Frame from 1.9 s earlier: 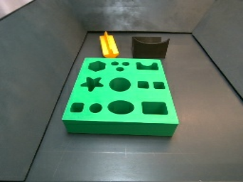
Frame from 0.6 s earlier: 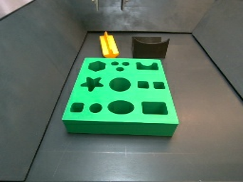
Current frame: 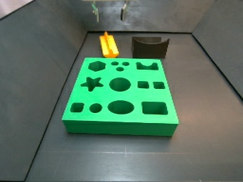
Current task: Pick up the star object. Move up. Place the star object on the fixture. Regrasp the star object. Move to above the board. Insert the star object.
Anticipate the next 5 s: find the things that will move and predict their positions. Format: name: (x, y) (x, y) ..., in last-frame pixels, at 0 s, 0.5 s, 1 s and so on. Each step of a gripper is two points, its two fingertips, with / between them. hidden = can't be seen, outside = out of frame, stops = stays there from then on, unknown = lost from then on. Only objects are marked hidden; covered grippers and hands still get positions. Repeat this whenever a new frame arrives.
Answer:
yellow star peg: (109, 47) (109, 47) (109, 47) (109, 47) (109, 47) (110, 47) (110, 47) (110, 45) (110, 44) (109, 37) (109, 25)
gripper: (122, 21)/(100, 22) (121, 30)/(100, 31) (119, 33)/(98, 34) (120, 36)/(98, 37) (121, 44)/(100, 45) (121, 48)/(101, 49) (115, 49)/(106, 49) (114, 47)/(105, 47) (114, 46)/(105, 47) (114, 38)/(105, 39) (114, 27)/(104, 27)

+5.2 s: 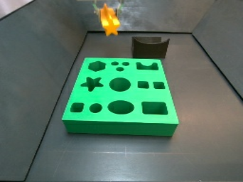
yellow star peg: (109, 20) (110, 6) (116, 7) (125, 9) (134, 9) (145, 5) (153, 1) (154, 7) (153, 23) (153, 36) (153, 36)
gripper: (114, 21)/(104, 21) (114, 4)/(103, 5) (122, 8)/(111, 8) (131, 11)/(120, 10) (139, 12)/(127, 12) (151, 6)/(140, 6) (162, 5)/(150, 6) (160, 8)/(149, 8) (158, 31)/(147, 30) (158, 40)/(147, 39) (162, 40)/(143, 39)

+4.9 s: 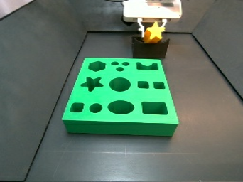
gripper: (158, 40)/(147, 39) (167, 31)/(143, 31) (172, 11)/(146, 11) outside outside outside outside outside outside outside outside

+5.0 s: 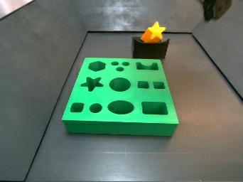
yellow star peg: (152, 36) (152, 35) (151, 34) (152, 29) (156, 10) (156, 2) hidden hidden (134, 0) (119, 2) (118, 5)
gripper: outside (168, 19)/(142, 18) (165, 35)/(141, 35) (161, 31)/(150, 31) (166, 11)/(154, 11) outside outside outside outside outside outside

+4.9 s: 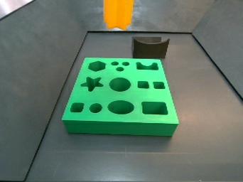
yellow star peg: (118, 5) (117, 6) (113, 9) (111, 10) (109, 12) (104, 13) (98, 15) (93, 16) (92, 17) (93, 26) (97, 33)
gripper: outside outside outside outside outside outside outside outside outside (102, 2)/outside (108, 16)/(87, 12)

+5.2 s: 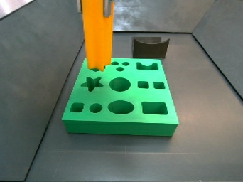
yellow star peg: (98, 35) (96, 36) (95, 38) (93, 40) (91, 43) (91, 47) (90, 51) (89, 54) (88, 55) (89, 56) (91, 57)
gripper: (108, 16)/(87, 13) (105, 19)/(85, 15) (104, 21)/(84, 17) (101, 28)/(82, 24) (99, 36)/(80, 31) (99, 44)/(82, 38) (97, 45)/(80, 39) (95, 47)/(79, 40) (94, 48)/(79, 41) (95, 50)/(81, 42) (96, 53)/(82, 46)

